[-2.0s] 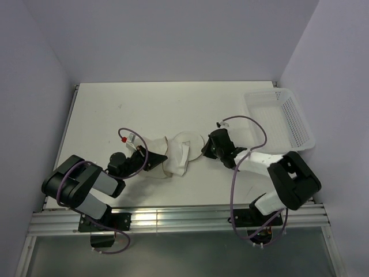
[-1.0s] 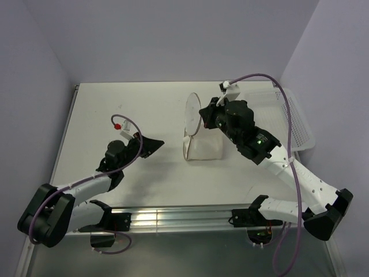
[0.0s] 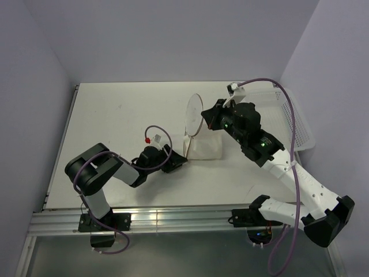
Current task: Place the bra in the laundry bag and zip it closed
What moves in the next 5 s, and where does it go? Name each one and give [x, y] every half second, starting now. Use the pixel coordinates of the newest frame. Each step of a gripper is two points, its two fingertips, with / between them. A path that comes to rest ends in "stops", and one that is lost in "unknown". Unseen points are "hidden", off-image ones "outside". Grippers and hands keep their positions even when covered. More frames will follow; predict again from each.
white mesh laundry bag: [202, 134] [202, 134] [202, 134] [204, 134] [207, 134] [207, 133] [203, 137] [199, 138] [197, 137] stops
white bra: [201, 146] [201, 146] [201, 146] [203, 147] [206, 146] [206, 145] [200, 144] [195, 143] [193, 143] stops
robot's left gripper: [182, 164]/[187, 160] [182, 159]/[185, 156] [182, 150]/[185, 148] [184, 145]/[186, 144] [182, 147]/[182, 147] [176, 152]/[182, 151] [180, 155]/[187, 153] [158, 148]/[166, 142] [158, 149]/[164, 143] [167, 144]/[170, 142] [170, 145]/[170, 145]
robot's right gripper: [203, 112]/[203, 112] [203, 113]/[203, 113] [204, 113]/[204, 113] [205, 112]/[205, 112] [209, 111]/[209, 111] [209, 110]/[209, 110] [211, 98]/[211, 98] [209, 101]/[209, 101] [207, 103]/[207, 103] stops

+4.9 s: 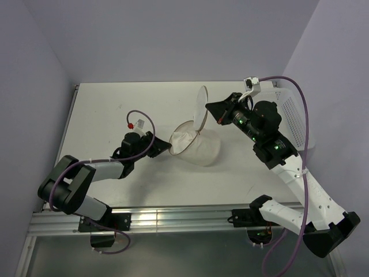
white mesh laundry bag: [197, 136] [189, 135] [176, 131] [186, 144] [185, 143] [185, 142] [185, 141] [181, 140] [179, 141] [180, 143] [180, 146]
white bra: [193, 144] [187, 137] [169, 133] [183, 146] [183, 146] [183, 146] [183, 145] [181, 144] [179, 145] [180, 147] [180, 148]
robot's left gripper: [169, 146]/[171, 145] [167, 128]/[167, 128] [167, 121]/[167, 121] [172, 130]/[172, 130] [167, 125]/[167, 125] [172, 122]/[172, 122] [171, 122]/[172, 122] [169, 133]/[174, 132] [183, 165]/[190, 163] [188, 158]/[194, 157] [186, 160]/[191, 158]
robot's right gripper: [207, 104]/[207, 104] [207, 106]/[207, 106] [216, 129]/[216, 129] [185, 138]/[185, 138] [180, 127]/[194, 126] [200, 132]/[211, 135] [203, 134]/[203, 134] [199, 131]/[199, 131] [196, 137]/[196, 137] [195, 141]/[195, 141] [196, 143]/[196, 143]

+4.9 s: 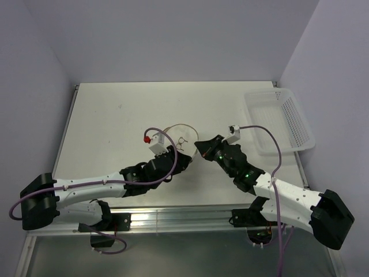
robot's left gripper: [186, 159]/[190, 157] [190, 161]/[195, 160] [191, 160]/[196, 161] [188, 159]/[188, 159] [176, 162]/[176, 162] [175, 158]/[175, 158] [188, 153]/[193, 153] [189, 147]/[196, 149] [192, 146]/[199, 149] [191, 143]/[199, 148] [193, 142]/[198, 145]
robot's right gripper: [196, 143]/[196, 143] [196, 144]/[196, 144] [196, 144]/[196, 144] [195, 142]/[195, 142] [193, 141]/[193, 141] [197, 121]/[208, 124] [204, 134]/[215, 138] [194, 141]/[200, 144] [197, 142]/[199, 143] stops

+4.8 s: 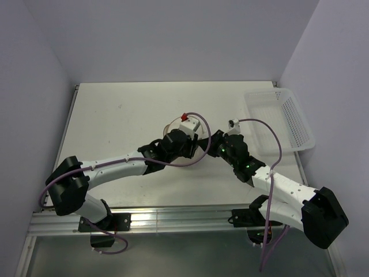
robot's left gripper: [192, 142]/[198, 145] [195, 144]/[198, 145] [195, 146]/[195, 146] [178, 149]/[178, 149] [178, 152]/[178, 152] [188, 152]/[188, 152] [189, 152]/[189, 152] [177, 149]/[177, 149] [167, 149]/[167, 149] [184, 151]/[184, 151] [183, 152]/[183, 152]
robot's right gripper: [198, 142]/[198, 142] [197, 141]/[198, 142] [197, 141]/[198, 142] [201, 135]/[202, 135] [198, 127]/[210, 132] [198, 151]/[204, 154] [192, 147]/[198, 150] [199, 140]/[199, 140] [195, 126]/[204, 130] [188, 148]/[196, 151] [187, 144]/[187, 144]

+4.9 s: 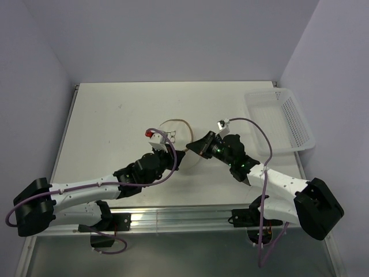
white mesh laundry bag: [180, 144] [186, 135] [194, 130] [195, 131] [197, 131] [196, 130] [204, 126] [202, 135] [201, 138] [201, 138] [195, 131]
white bra: [182, 148] [187, 139] [194, 135] [195, 136] [197, 135] [197, 134] [204, 131] [203, 140] [203, 142] [203, 143] [196, 136]
robot's left gripper: [184, 152]/[184, 152] [162, 151]/[162, 151] [167, 153]/[167, 153] [166, 136]/[174, 137] [174, 127]/[181, 130] [180, 130]/[182, 131] [176, 128]/[183, 131] [179, 142]/[188, 147] [177, 145]/[185, 149] [182, 142]/[188, 145] [184, 142]/[184, 142]
robot's right gripper: [187, 145]/[187, 145] [200, 135]/[200, 135] [197, 128]/[202, 130] [194, 137]/[205, 141] [191, 135]/[201, 140] [190, 132]/[200, 137] [206, 132]/[206, 132] [202, 136]/[202, 136] stops

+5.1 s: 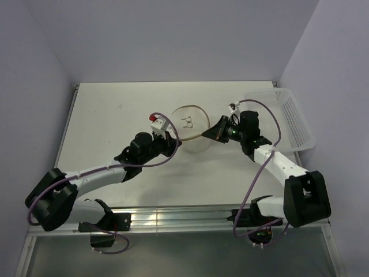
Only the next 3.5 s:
white mesh laundry bag: [192, 129] [174, 157] [174, 156] [174, 154] [177, 148] [180, 142] [180, 144] [183, 145]
white bra: [193, 133] [175, 160] [175, 159] [175, 158] [179, 152] [183, 148] stops
robot's left gripper: [181, 142]/[181, 142] [184, 150]/[184, 150] [185, 151]/[185, 151] [185, 151]/[185, 151] [178, 149]/[178, 149] [170, 149]/[170, 149] [153, 150]/[168, 152] [136, 135]/[155, 134]
robot's right gripper: [203, 134]/[203, 134] [189, 139]/[200, 142] [184, 141]/[192, 145] [188, 144]/[189, 145] [188, 134]/[188, 134] [195, 129]/[195, 129] [202, 135]/[202, 135] [209, 125]/[223, 128]

